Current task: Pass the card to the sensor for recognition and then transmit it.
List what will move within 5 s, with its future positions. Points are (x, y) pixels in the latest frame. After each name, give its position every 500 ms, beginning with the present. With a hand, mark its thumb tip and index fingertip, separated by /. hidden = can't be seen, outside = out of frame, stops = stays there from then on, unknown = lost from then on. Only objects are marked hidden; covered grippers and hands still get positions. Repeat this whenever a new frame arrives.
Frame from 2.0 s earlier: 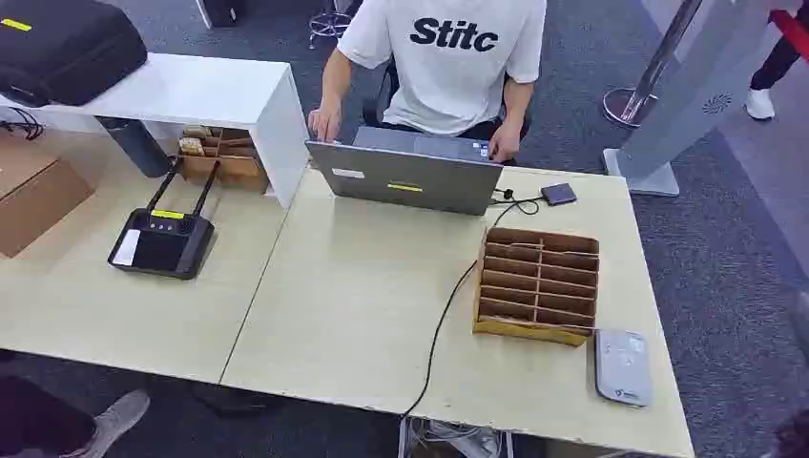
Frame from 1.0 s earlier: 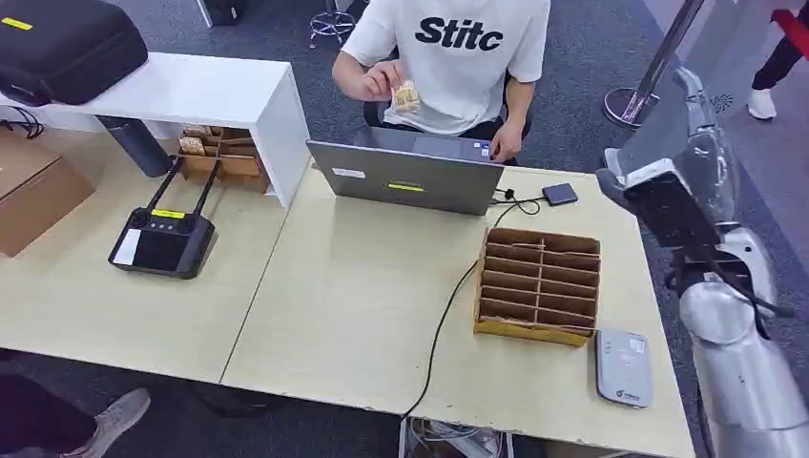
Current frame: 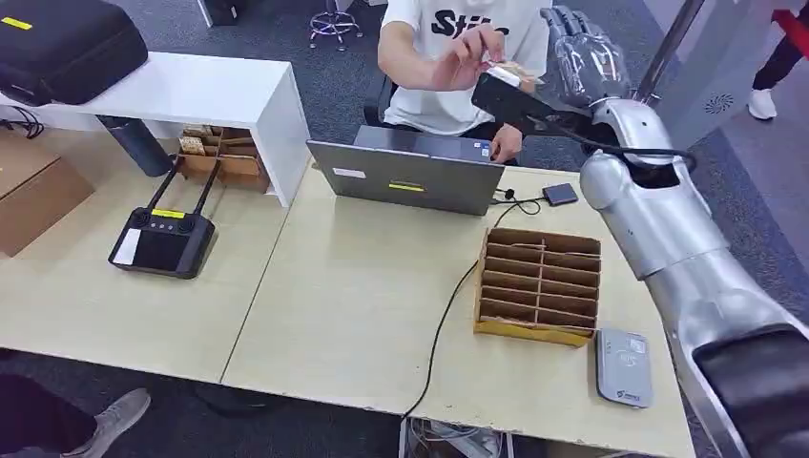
gold printed card: (516, 75) (525, 73) (534, 72) (540, 68) (542, 67) (579, 70) (663, 84) (731, 141) (766, 209) (734, 243) (702, 274)
robot hand: (512, 89)/(545, 10) (523, 87)/(546, 27) (533, 85)/(548, 44) (541, 83)/(552, 52) (545, 79)/(555, 50) (580, 82)/(595, 54) (660, 95)/(689, 68) (724, 149)/(760, 126) (758, 215)/(795, 197) (725, 250)/(760, 234) (696, 283)/(728, 265)
human hand on the left: (487, 65)/(499, 52) (500, 67)/(512, 55) (513, 70)/(525, 58) (520, 73)/(535, 59) (474, 81)/(488, 72) (407, 106)/(415, 106) (386, 128)/(382, 137) (383, 133)/(377, 143) stops

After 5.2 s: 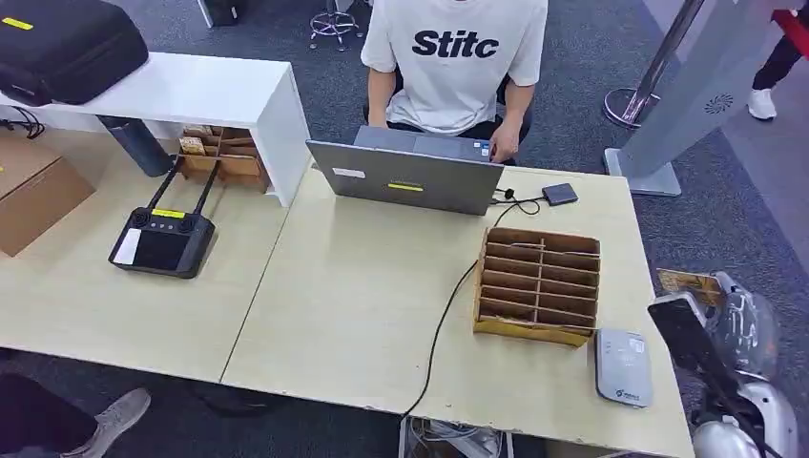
gold printed card: (690, 286) (679, 310) (669, 333) (653, 349) (638, 356) (626, 352) (600, 303) (617, 186) (595, 125) (572, 64) (543, 60)
robot hand: (685, 295)/(717, 277) (673, 316)/(703, 299) (663, 338)/(692, 321) (649, 353)/(675, 337) (637, 360)/(660, 344) (627, 356)/(649, 340) (602, 308)/(625, 294) (613, 192)/(643, 175) (593, 134)/(615, 109) (573, 75)/(588, 42) (544, 72)/(556, 39)
human hand on the left: (386, 133)/(379, 143) (386, 133)/(379, 143) (386, 133)/(379, 143) (386, 133)/(379, 143) (386, 133)/(379, 143) (386, 133)/(379, 143) (385, 133)/(379, 143) (393, 126)/(387, 137) (434, 94)/(433, 107) (476, 61)/(479, 77) (509, 63)/(502, 86)

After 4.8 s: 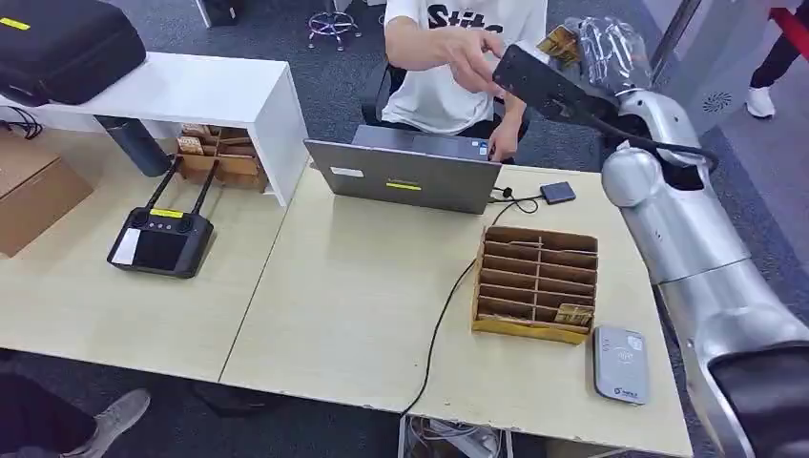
gold printed card: (556, 48) (527, 74) (517, 80) hidden hidden hidden (316, 164) stops
robot hand: (557, 61)/(569, 25) (528, 86)/(541, 53) (517, 98)/(536, 54) (526, 109)/(574, 31) (535, 120)/(612, 8) (577, 208)/(667, 109) (620, 296)/(722, 210) (631, 318)/(738, 235) stops
human hand on the left: (504, 52)/(499, 80) (511, 75)/(502, 93) (487, 84)/(477, 102) (418, 110)/(408, 124) (349, 137)/(339, 147) (343, 137)/(332, 147) (337, 138)/(326, 147) (343, 120)/(332, 130) (340, 117)/(329, 126) (344, 122)/(332, 131) (349, 126)/(339, 135)
human hand on the right: (489, 152)/(493, 161) (490, 152)/(494, 161) (490, 152)/(494, 161) (490, 152)/(494, 161) (490, 152)/(494, 161) (490, 152)/(494, 161) (489, 152)/(493, 161) (555, 132)/(554, 140) (582, 263)/(586, 282) (595, 309)/(599, 327) (584, 206)/(587, 220)

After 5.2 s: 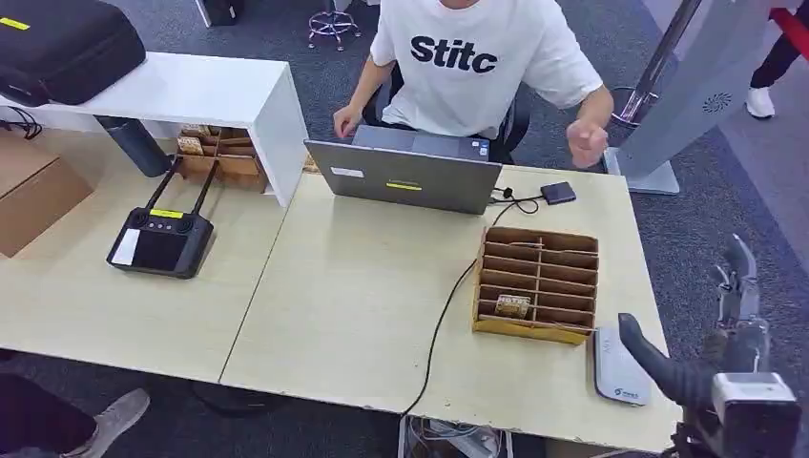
gold printed card: (570, 258) (570, 258) (570, 258) (570, 258) (570, 258) (570, 258) (570, 258) (570, 258) (575, 267) (588, 290) (588, 290)
cardboard divider box: (537, 286) (537, 286) (537, 286) (537, 286) (537, 286) (537, 286) (537, 286) (537, 286) (539, 293) (545, 310) (545, 310)
robot hand: (624, 316)/(733, 235) (595, 322)/(661, 238) (575, 338)/(625, 253) (567, 344)/(612, 265) (561, 346)/(602, 275) (556, 338)/(595, 274) (562, 333)/(589, 289) (570, 331)/(582, 308) (576, 329)/(577, 320) (578, 330)/(576, 321) (582, 316)/(579, 307)
human hand on the left: (351, 128)/(341, 137) (367, 129)/(355, 139) (374, 130)/(362, 140) stops
human hand on the right: (574, 134)/(576, 146) (490, 134)/(494, 145) (479, 138)/(483, 150) stops

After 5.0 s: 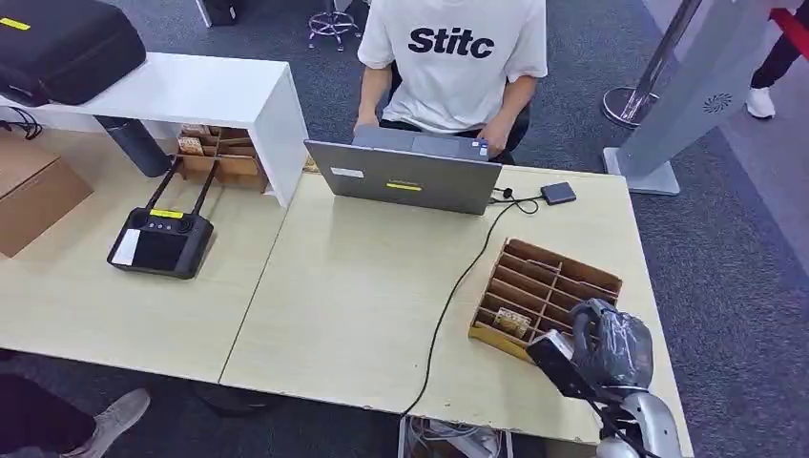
gold printed card: (588, 290) (588, 290) (588, 290) (587, 284) (586, 274) (578, 269) (569, 266) stops
cardboard divider box: (545, 310) (545, 310) (545, 310) (546, 306) (548, 300) (543, 297) (536, 296) stops
robot hand: (582, 316)/(579, 307) (587, 288)/(609, 257) (593, 259)/(639, 207) (583, 258)/(641, 191) (562, 275)/(624, 197) (557, 278)/(617, 198) (557, 277)/(612, 197) (559, 276)/(602, 198) (560, 275)/(592, 199) (557, 280)/(579, 206) (553, 286)/(567, 212)
human hand on the right: (479, 138)/(483, 151) (478, 132)/(480, 142) (476, 125)/(478, 134) (508, 163)/(516, 172) (562, 230)/(582, 242) (561, 241)/(588, 252) (546, 238)/(578, 247) (513, 188)/(533, 198) (480, 138)/(488, 149) stops

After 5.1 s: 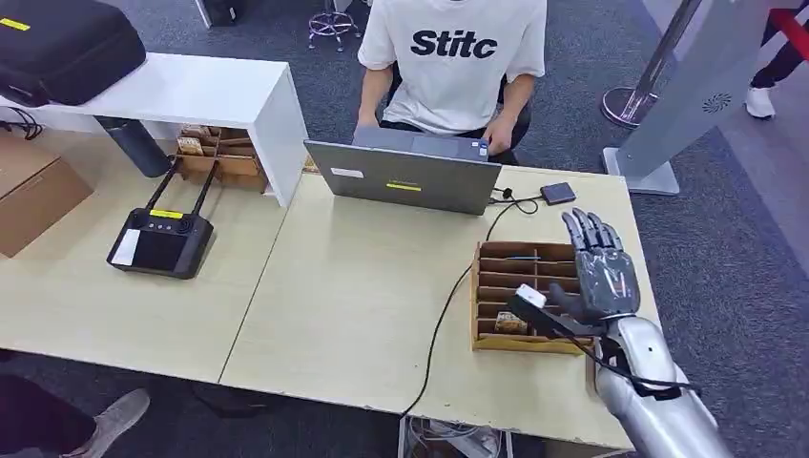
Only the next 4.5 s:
gold printed card: (566, 267) (566, 267) (566, 267) (566, 267) (566, 267) (566, 267) (572, 242) (581, 200) (591, 159) (571, 104)
robot hand: (552, 287)/(565, 214) (556, 291)/(568, 218) (565, 288)/(579, 215) (575, 283)/(587, 220) (583, 278)/(590, 233) (591, 273)/(593, 247) (597, 244)/(598, 225) (603, 199)/(604, 179) (608, 154)/(609, 134) (586, 96)/(588, 75)
human hand on the left: (377, 132)/(364, 142) (377, 132)/(364, 142) (377, 132)/(364, 142) (377, 132)/(364, 142) (377, 132)/(364, 142) (377, 132)/(364, 142) (385, 123)/(376, 132) (398, 109)/(395, 116) (411, 95)/(415, 101) (502, 85)/(489, 123)

